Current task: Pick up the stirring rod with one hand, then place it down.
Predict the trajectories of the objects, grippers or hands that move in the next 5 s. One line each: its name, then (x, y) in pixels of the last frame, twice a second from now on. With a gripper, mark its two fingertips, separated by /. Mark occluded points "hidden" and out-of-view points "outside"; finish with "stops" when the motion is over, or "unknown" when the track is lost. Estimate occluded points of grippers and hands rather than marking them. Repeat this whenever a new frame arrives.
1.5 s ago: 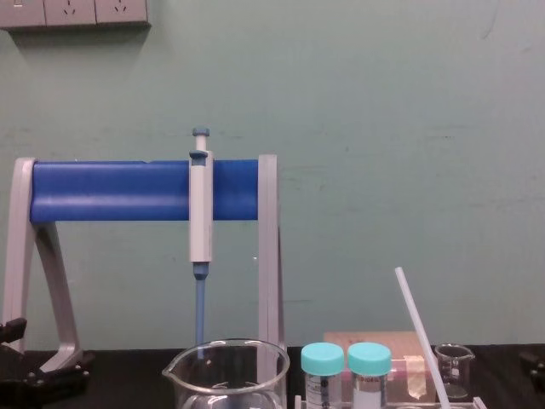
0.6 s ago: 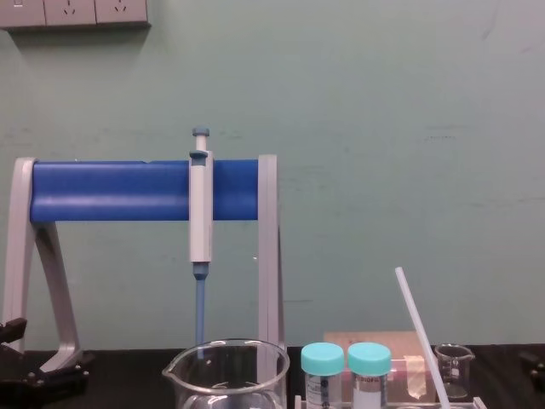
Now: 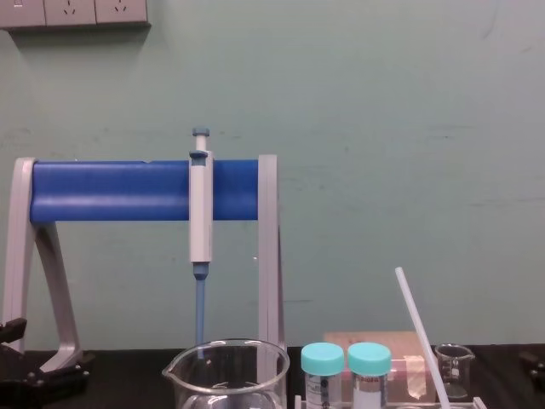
white stirring rod: (436, 377) (436, 377) (436, 377) (436, 377) (436, 377) (436, 377) (436, 377) (436, 377) (443, 375) (443, 367) (438, 316)
right black gripper: (523, 361)/(543, 351) (484, 330)/(521, 320) (445, 298)/(498, 289) (409, 289)/(471, 278) (389, 313)/(449, 301) (384, 327)/(440, 315) (389, 327)/(435, 317) (399, 325)/(427, 320) (413, 324)/(423, 321) (413, 317)/(423, 314) (411, 261)/(422, 259)

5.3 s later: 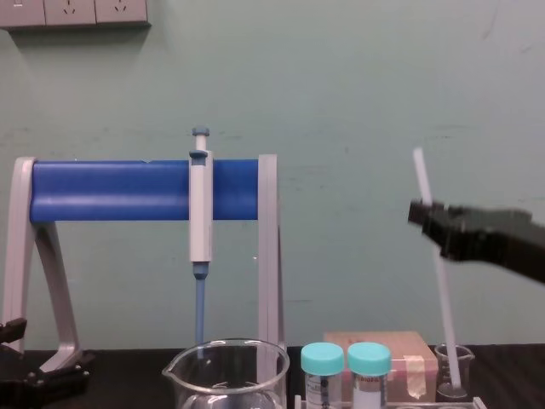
white stirring rod: (439, 269) (456, 181) (457, 184) (458, 187) (459, 189) (457, 190) (456, 191) (456, 192) (455, 194) (457, 215) (463, 268)
right black gripper: (415, 212)/(427, 210) (436, 124)/(450, 124) (437, 126)/(451, 126) (437, 129)/(451, 129) (437, 131)/(452, 131) (435, 132)/(450, 132) (435, 133)/(449, 133) (434, 134)/(448, 134) (433, 136)/(447, 136) (433, 157)/(448, 156) (438, 209)/(451, 208)

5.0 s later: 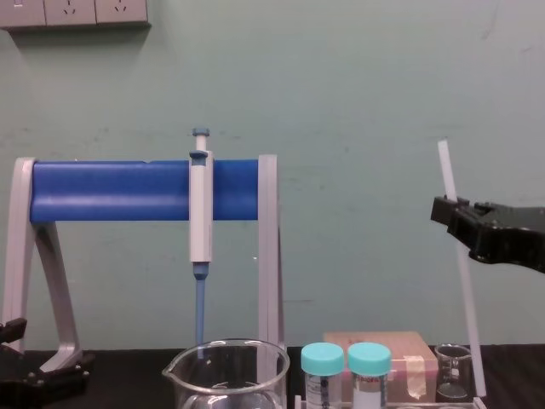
white stirring rod: (463, 268) (454, 277) (454, 287) (453, 298) (448, 311) (445, 326) (444, 339) (446, 350) (448, 362) (455, 370) (441, 370)
right black gripper: (438, 209)/(451, 208) (431, 217)/(445, 216) (433, 226)/(447, 226) (431, 237)/(446, 237) (427, 252)/(441, 251) (423, 268)/(437, 267) (422, 283)/(436, 282) (423, 296)/(437, 295) (425, 308)/(438, 308) (424, 318)/(438, 317) (420, 321)/(435, 317)

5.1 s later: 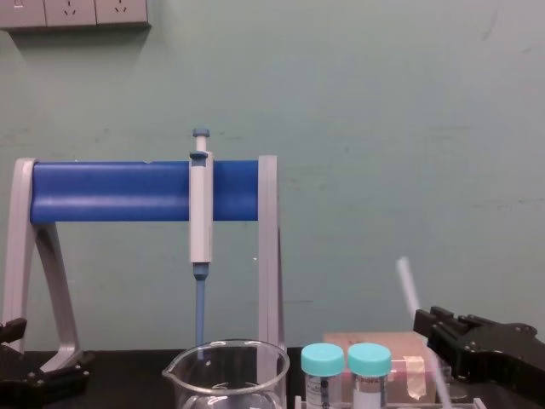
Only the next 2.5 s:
right black gripper: (419, 321)/(434, 317) (403, 322)/(443, 312) (395, 322)/(449, 308) (464, 274)/(526, 260) (488, 282)/(543, 269) (495, 308)/(543, 295)

